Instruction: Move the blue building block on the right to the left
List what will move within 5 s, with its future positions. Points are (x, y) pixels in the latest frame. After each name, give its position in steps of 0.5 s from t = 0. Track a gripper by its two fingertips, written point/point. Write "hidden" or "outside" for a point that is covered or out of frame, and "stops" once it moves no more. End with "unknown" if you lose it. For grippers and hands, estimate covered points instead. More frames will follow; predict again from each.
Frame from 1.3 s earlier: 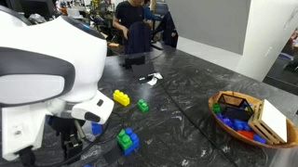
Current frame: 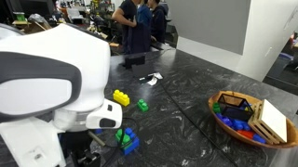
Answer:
blue building block: hidden hidden hidden hidden hidden hidden hidden (59, 158) (49, 150) (48, 148) (45, 145)
black robot gripper: outside outside outside outside outside outside outside (59, 161)/(57, 152) (48, 154)/(48, 143) (46, 151)/(48, 141) (43, 149)/(46, 138)

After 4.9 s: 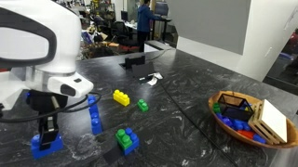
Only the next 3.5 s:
blue building block: (47, 146) (40, 144) (33, 143) (36, 135) (44, 134) (47, 139) (49, 142) (51, 144)
black robot gripper: (45, 149)/(48, 139) (37, 148)/(41, 137) (30, 146)/(34, 136) (31, 138)/(37, 128) (36, 137)/(44, 127) (35, 139)/(47, 126) (30, 135)/(47, 117) (26, 132)/(47, 111)

